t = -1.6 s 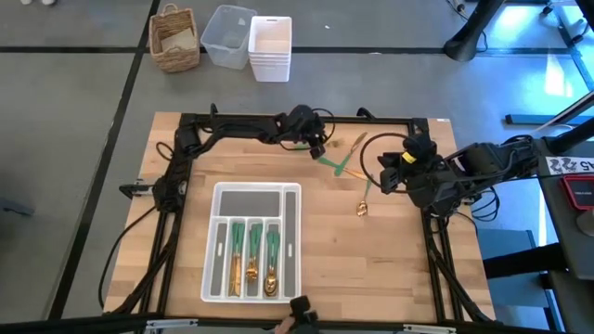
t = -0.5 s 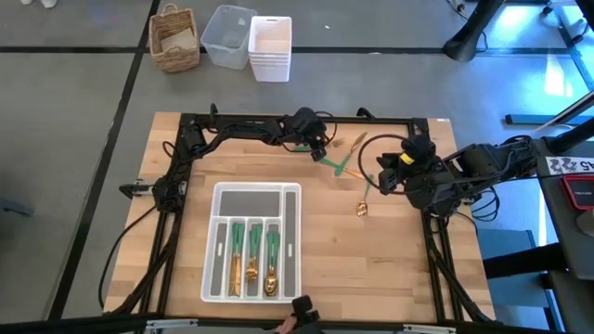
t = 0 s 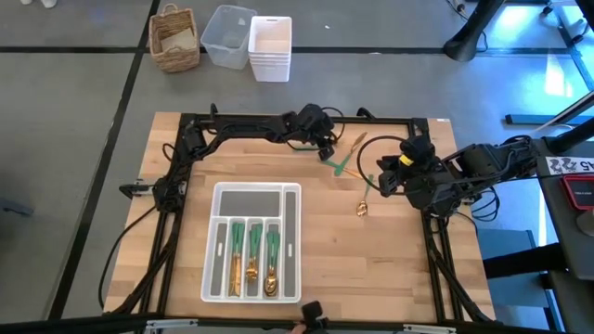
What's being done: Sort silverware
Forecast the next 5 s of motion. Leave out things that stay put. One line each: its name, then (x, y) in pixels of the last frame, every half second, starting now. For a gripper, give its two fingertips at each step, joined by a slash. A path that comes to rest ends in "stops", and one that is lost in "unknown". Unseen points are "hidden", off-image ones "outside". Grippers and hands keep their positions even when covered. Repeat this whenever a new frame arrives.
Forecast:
robot's left gripper: (334, 135)/(337, 142) (334, 138)/(337, 144) (323, 138)/(326, 145) (323, 139)/(325, 144) (322, 138)/(325, 143) (320, 142)/(323, 146) stops
robot's right gripper: (378, 161)/(383, 158) (377, 169)/(382, 166) (377, 170)/(382, 166) (377, 170)/(382, 166) (376, 173)/(380, 170) (376, 175)/(380, 172) (374, 175)/(379, 172) (372, 175)/(377, 172) (370, 182)/(374, 179) (367, 186)/(371, 184) (367, 186)/(371, 184)

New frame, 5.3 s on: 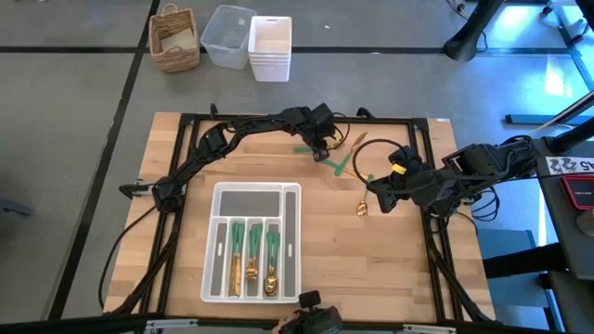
robot's left gripper: (324, 143)/(325, 147) (322, 144)/(323, 148) (323, 144)/(324, 148) (322, 145)/(323, 147) (325, 142)/(326, 145) (335, 134)/(337, 136) (337, 126)/(340, 127) (338, 142)/(339, 143) (322, 140)/(322, 141) (299, 146)/(299, 147) (296, 148)/(296, 149)
robot's right gripper: (367, 187)/(371, 184) (368, 189)/(371, 186) (368, 189)/(371, 186) (368, 189)/(371, 186) (368, 193)/(372, 190) (371, 194)/(375, 191) (379, 190)/(382, 187) (380, 195)/(383, 191) stops

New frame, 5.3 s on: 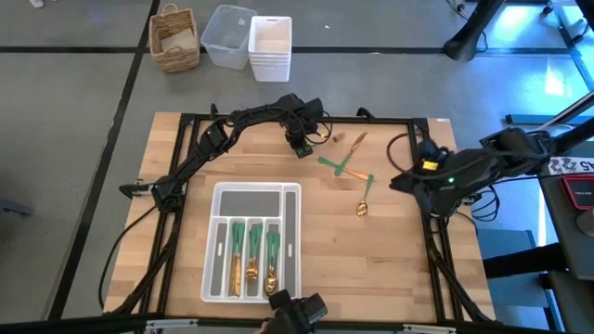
green-handled gold fork: (318, 144) (306, 148) (306, 148) (306, 148) (306, 148) (306, 148) (306, 148) (306, 148) (300, 150) (293, 152) (294, 150)
robot's left gripper: (297, 148)/(297, 149) (279, 156)/(280, 156) (283, 155)/(284, 156) (313, 149)/(314, 150) (309, 142)/(311, 147) (309, 145)/(311, 150) (308, 146)/(310, 150) (303, 147)/(305, 152) (296, 150)/(297, 151) (288, 154)/(288, 155) (289, 153)/(289, 154)
robot's right gripper: (389, 187)/(391, 182) (407, 160)/(410, 155) (402, 160)/(406, 157) (375, 191)/(377, 188) (371, 197)/(373, 195) stops

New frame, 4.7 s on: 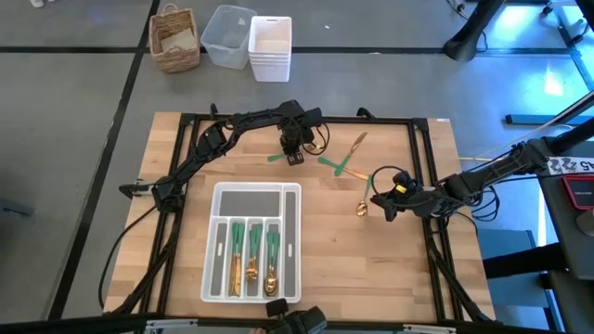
green-handled gold fork: (293, 152) (295, 148) (286, 148) (263, 197) (245, 249) (251, 256) stops
robot's left gripper: (288, 154)/(288, 155) (291, 149)/(291, 149) (283, 146)/(283, 146) (275, 189)/(275, 189) (247, 234)/(247, 234) (254, 252)/(254, 252) (259, 247)/(259, 247) (260, 246)/(256, 246) (260, 247)/(255, 249) (260, 244)/(256, 247) (267, 244)/(264, 248)
robot's right gripper: (371, 199)/(373, 196) (371, 200)/(373, 198) (371, 201)/(373, 199) (369, 201)/(371, 199) (364, 201)/(366, 199) (357, 206)/(360, 204) (350, 208)/(352, 207) (349, 208)/(351, 207) (353, 195)/(356, 195) (372, 190)/(376, 191) (370, 188)/(375, 189)

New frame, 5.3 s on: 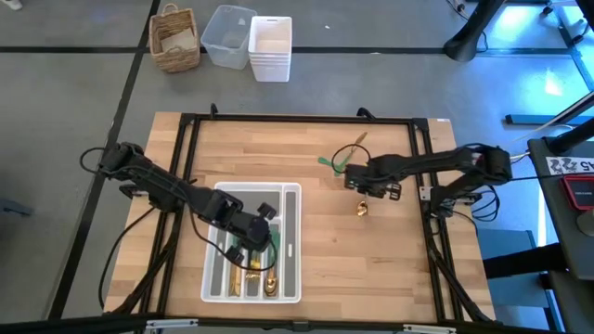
green-handled gold spoon: (366, 196) (366, 196) (361, 194) (340, 201) (320, 208) (299, 214) (297, 219) (304, 221) (309, 222) stops
robot's left gripper: (269, 240)/(266, 244) (269, 239)/(266, 243) (269, 239)/(266, 243) (270, 238)/(267, 242) (273, 228)/(271, 231) (274, 226)/(273, 228) (279, 220)/(279, 221) (285, 192)/(285, 193) (296, 195)/(294, 204) (308, 207)/(303, 219) (314, 210)/(310, 219)
robot's right gripper: (364, 190)/(369, 191) (362, 196)/(368, 198) (362, 200)/(366, 201) (360, 200)/(360, 200) (329, 204)/(329, 204) (296, 217)/(296, 217) (291, 220)/(291, 220) (301, 224)/(301, 224) (311, 231)/(310, 231) stops

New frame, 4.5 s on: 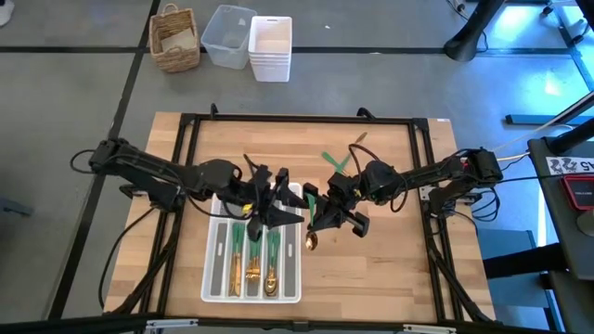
green-handled gold spoon: (311, 223) (310, 223) (310, 223) (307, 219) (292, 218) (274, 229) (275, 250) (275, 258) (276, 261) (273, 257) (272, 257)
robot's left gripper: (308, 207)/(303, 219) (314, 210)/(310, 219) (312, 216)/(312, 217) (311, 218)/(311, 219) (293, 212)/(293, 212) (275, 225)/(275, 225) (278, 241)/(278, 241) (279, 255)/(279, 255) (280, 255)/(280, 255) (277, 249)/(277, 249) (270, 250)/(270, 250)
robot's right gripper: (310, 227)/(309, 227) (308, 227)/(308, 227) (308, 228)/(308, 227) (306, 227)/(301, 223) (312, 229)/(304, 224) (315, 189)/(308, 185) (322, 147)/(319, 144) (332, 156)/(333, 152) stops

